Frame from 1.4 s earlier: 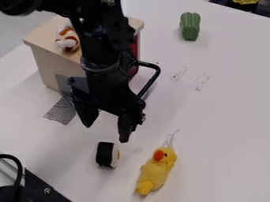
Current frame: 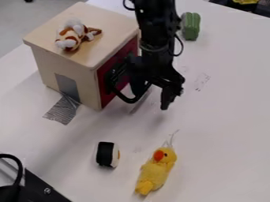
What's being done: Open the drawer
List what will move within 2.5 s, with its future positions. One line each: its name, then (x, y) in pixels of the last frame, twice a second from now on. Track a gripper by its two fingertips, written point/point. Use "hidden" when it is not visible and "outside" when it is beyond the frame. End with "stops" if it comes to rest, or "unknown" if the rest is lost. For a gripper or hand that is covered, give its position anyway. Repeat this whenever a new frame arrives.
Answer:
wooden drawer with red front: (105, 64) (118, 69) (131, 75) (143, 79) (146, 79) (146, 79)
black robot gripper: (138, 98)/(164, 110) (155, 104)/(174, 113) (172, 111)/(184, 116) (185, 114)/(195, 119) (188, 116)/(199, 121) (184, 93)/(215, 105)

